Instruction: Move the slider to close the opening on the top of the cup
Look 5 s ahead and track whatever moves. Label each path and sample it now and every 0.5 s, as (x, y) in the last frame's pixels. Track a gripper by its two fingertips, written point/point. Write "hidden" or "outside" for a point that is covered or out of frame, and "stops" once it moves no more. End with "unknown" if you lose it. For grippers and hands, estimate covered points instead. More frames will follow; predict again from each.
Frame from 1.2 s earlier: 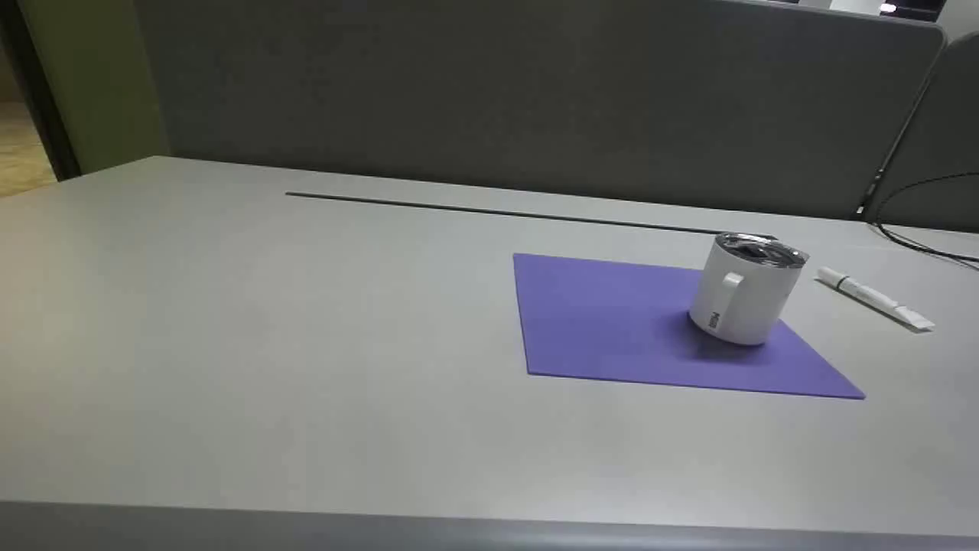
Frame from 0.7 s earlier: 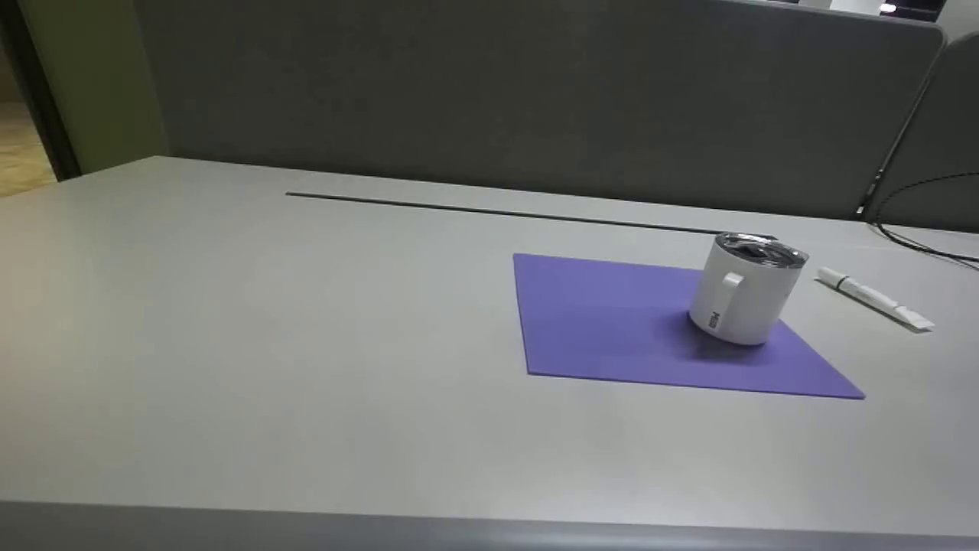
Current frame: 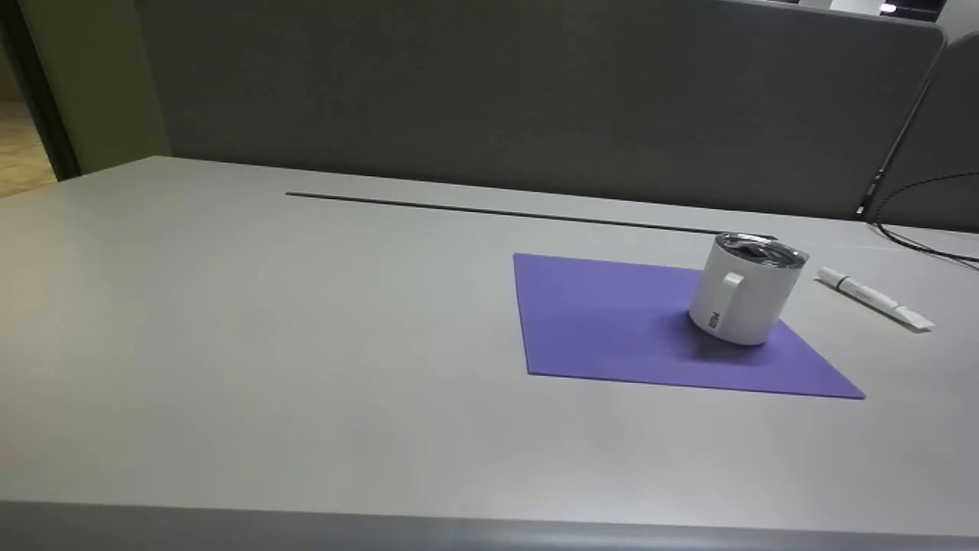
black robot gripper: outside outside outside outside (876, 78)/(890, 80) (845, 119)/(859, 121) (803, 176)/(817, 178) (793, 200)/(805, 203) (791, 216)/(804, 219) (786, 222)/(798, 225) (772, 230)/(783, 233)

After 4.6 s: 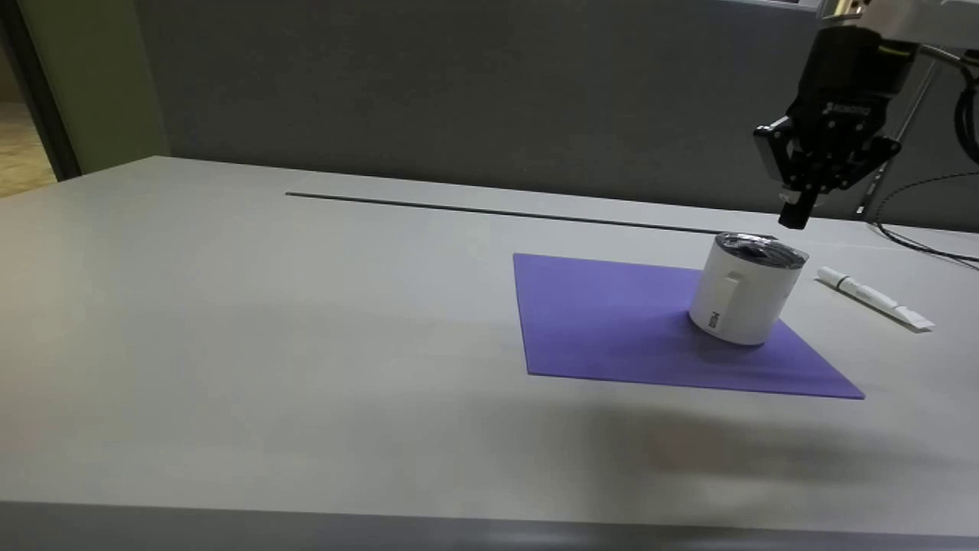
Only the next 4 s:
black robot gripper: (785, 223)/(797, 227) (768, 231)/(780, 234) (752, 239)/(763, 242) (739, 245)/(750, 248) (740, 233)/(750, 236) (729, 193)/(748, 198) (713, 167)/(771, 182) (713, 157)/(794, 175) (739, 170)/(823, 179)

